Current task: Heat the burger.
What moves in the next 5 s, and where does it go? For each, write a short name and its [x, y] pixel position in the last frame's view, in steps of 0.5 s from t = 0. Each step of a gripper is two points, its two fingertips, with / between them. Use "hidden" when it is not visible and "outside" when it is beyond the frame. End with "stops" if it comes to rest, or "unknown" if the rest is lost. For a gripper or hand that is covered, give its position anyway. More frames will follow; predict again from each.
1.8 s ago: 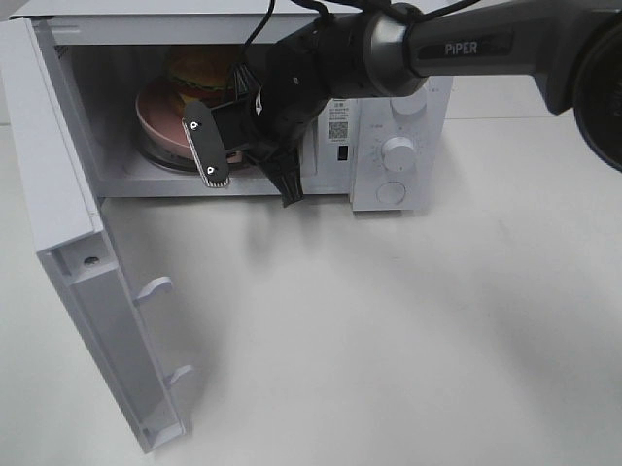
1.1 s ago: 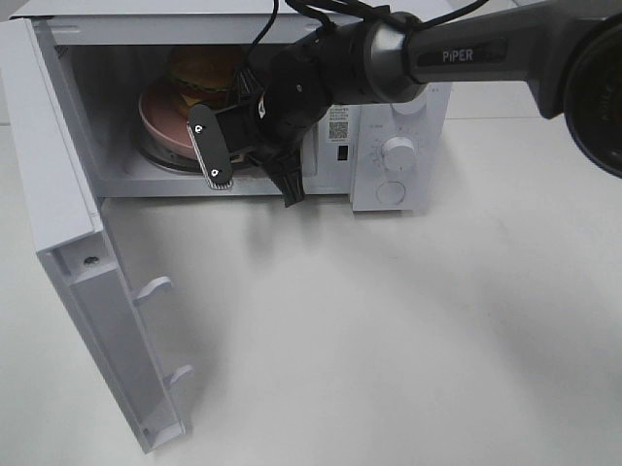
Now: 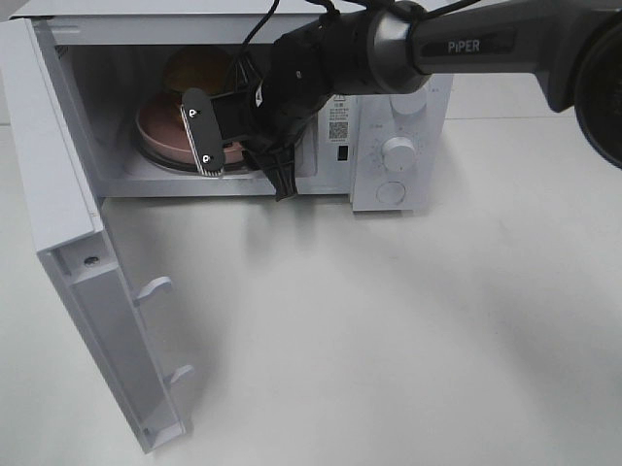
right gripper: [243, 158]/[239, 109] [254, 173]/[250, 105] [269, 189]/[265, 105] [298, 215]/[297, 122] [324, 230]/[335, 140] [371, 249]/[413, 156] [453, 278]/[513, 159] [549, 306]/[615, 183] outside outside outside

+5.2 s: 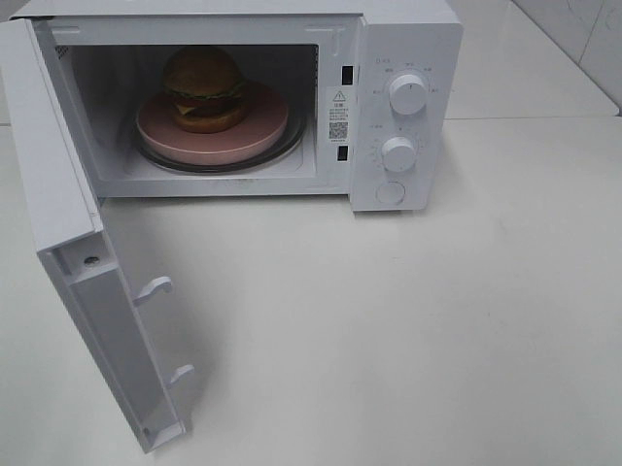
white microwave door: [84, 225] [84, 225] [84, 225] [84, 225] [84, 225] [84, 225] [84, 225] [84, 225] [84, 225] [84, 225] [96, 219]

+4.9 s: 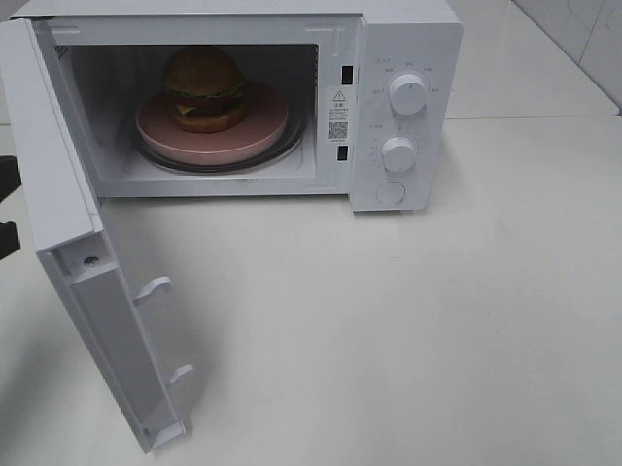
white microwave door: [84, 225] [148, 192] [171, 163] [194, 134] [198, 126] [198, 123] stops
left gripper: [15, 161]/[19, 179] [85, 156]/[90, 170] [148, 133]/[155, 145] [211, 110]/[219, 120] [243, 99]/[252, 109] [268, 91]/[277, 100] [293, 83]/[301, 91] [331, 126]/[340, 133] [324, 202]/[340, 211] [269, 194]/[289, 204] outside

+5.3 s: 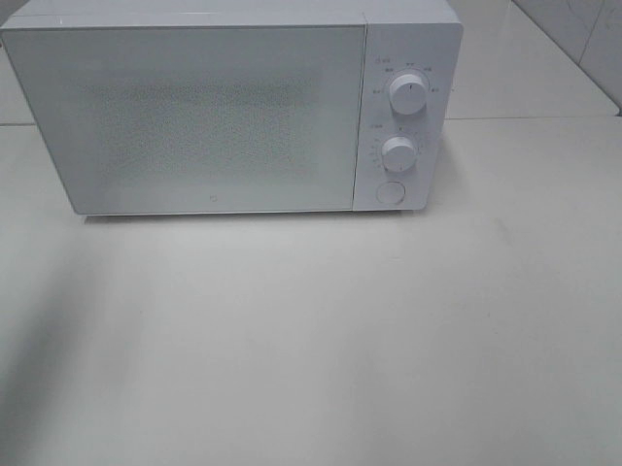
right gripper: outside outside outside outside outside outside outside outside outside [603, 82]/[620, 82] [563, 105]/[608, 105]

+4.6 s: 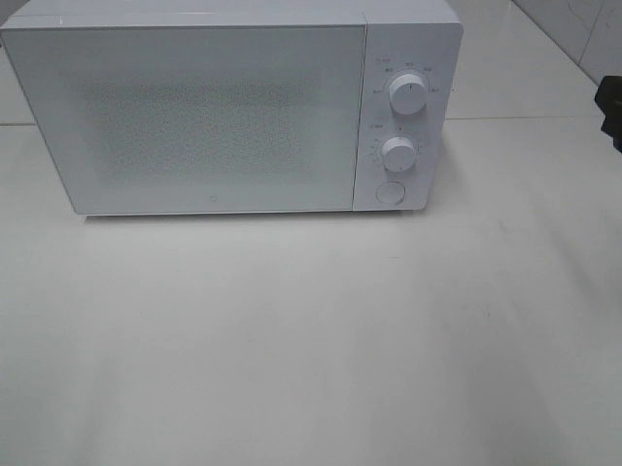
right gripper: [603, 82]/[620, 82] [553, 111]/[604, 111] [504, 141]/[586, 141] [455, 171]/[569, 171] [413, 159]/[518, 159] [395, 167]/[496, 166] [382, 166]/[477, 164] [373, 156]/[461, 155] [365, 152]/[449, 152] [367, 150]/[446, 149] [368, 147]/[444, 147]

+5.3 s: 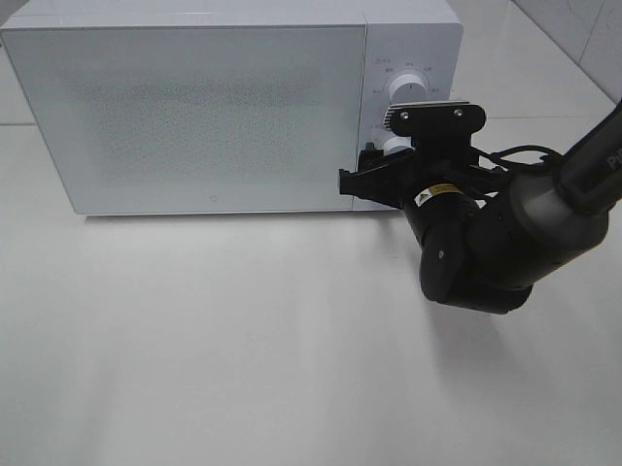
right gripper: [369, 146]/[442, 146] [370, 151]/[435, 150] [375, 149]/[425, 149] [381, 148]/[416, 149] [381, 148]/[416, 149] [383, 145]/[415, 152] [387, 140]/[410, 160] [392, 138]/[404, 164] [397, 135]/[397, 168] stops

